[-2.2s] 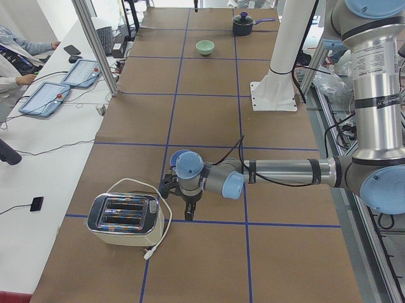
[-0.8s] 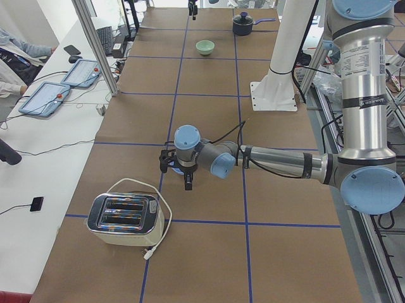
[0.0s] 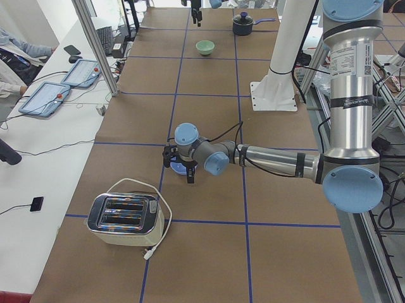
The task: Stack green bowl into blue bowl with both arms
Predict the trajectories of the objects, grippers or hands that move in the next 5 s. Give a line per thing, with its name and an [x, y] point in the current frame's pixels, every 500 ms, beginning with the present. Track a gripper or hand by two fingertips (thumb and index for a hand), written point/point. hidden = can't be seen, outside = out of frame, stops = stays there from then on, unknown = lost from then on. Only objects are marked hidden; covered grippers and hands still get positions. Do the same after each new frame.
blue bowl: [183, 162] [183, 162] [183, 162] [183, 162] [183, 162] [183, 161] [182, 152] [181, 139] [184, 121] [188, 117] [192, 114]
robot's left gripper: [191, 180]/[191, 163] [186, 178]/[186, 161] [183, 181]/[183, 164] [184, 177]/[184, 166] [185, 174]/[185, 168] [185, 172]/[185, 170] [185, 162]/[184, 162] [183, 143]/[183, 142] [189, 129]/[189, 129] [193, 125]/[193, 125] [198, 126]/[197, 126]
robot's right gripper: [200, 28]/[196, 25] [205, 35]/[200, 32] [206, 37]/[201, 34] [206, 38]/[202, 35] [206, 38]/[202, 35] [206, 38]/[201, 35] [206, 38]/[202, 35] [204, 38]/[200, 35] [204, 40]/[199, 37] stops

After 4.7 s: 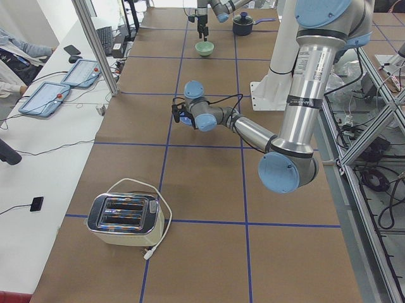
blue bowl: [190, 116] [194, 112] [198, 108] [200, 103] [199, 95] [198, 89] stops
robot's left gripper: [195, 126]/[195, 125] [199, 126]/[199, 125] [200, 120]/[200, 119] [204, 111]/[204, 111] [204, 102]/[204, 102] [201, 97]/[201, 96] [200, 97]/[200, 97] [200, 99]/[199, 93] [198, 96]/[195, 86] stops

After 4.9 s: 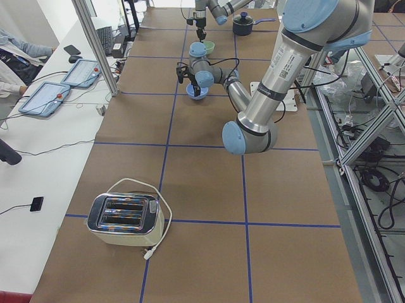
green bowl: [205, 48] [201, 48] [196, 49] [191, 53] [192, 62] [196, 72] [199, 80] [200, 84] stops
robot's left gripper: [196, 96]/[193, 85] [195, 98]/[192, 87] [193, 103]/[192, 92] [192, 116]/[192, 104] [190, 130]/[191, 118] [190, 143]/[193, 130] [191, 146]/[193, 133] stops
robot's right gripper: [202, 44]/[201, 44] [200, 44]/[200, 44] [195, 45]/[195, 44] [188, 47]/[188, 47] [190, 59]/[190, 58] [196, 67]/[196, 67] [197, 74]/[197, 74] [198, 78]/[198, 78] [197, 79]/[197, 78] stops

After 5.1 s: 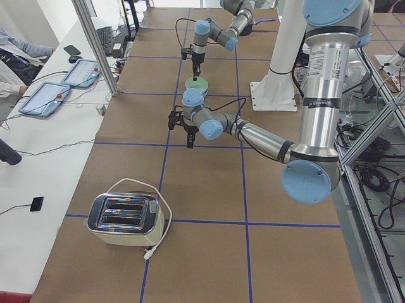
robot's right gripper: [195, 80]/[195, 80] [195, 80]/[194, 80] [194, 80]/[194, 80] [194, 80]/[194, 80] [194, 80]/[194, 80] [194, 82]/[192, 76] [195, 82]/[192, 74] [191, 78]/[190, 72] [190, 76]/[189, 71] [185, 67]/[185, 62] [184, 56]/[185, 52]

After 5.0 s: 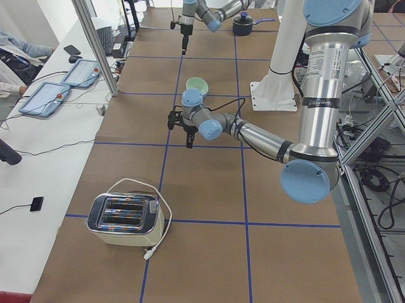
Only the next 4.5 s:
human hand on the right: [54, 50]/[56, 48] [54, 50]/[56, 48] [54, 50]/[56, 48] [54, 50]/[56, 48] [54, 50]/[56, 48] [54, 50]/[56, 48] [54, 50]/[56, 48] [54, 50]/[56, 48] [42, 43]/[45, 43] [30, 37]/[34, 39]
robot's left gripper: [190, 147]/[192, 134] [189, 150]/[192, 137] [186, 161]/[190, 146] [180, 179]/[185, 162] [177, 197]/[181, 178] [178, 205]/[181, 185] [181, 206]/[184, 186] [186, 212]/[189, 191] [189, 216]/[193, 195] [190, 216]/[193, 196]
robot's right gripper: [184, 55]/[185, 51] [185, 47]/[185, 42] [182, 40]/[182, 35] [179, 28]/[180, 24] [180, 15]/[180, 10] [186, 11]/[187, 5] [194, 12]/[194, 6] [197, 12]/[197, 6] stops

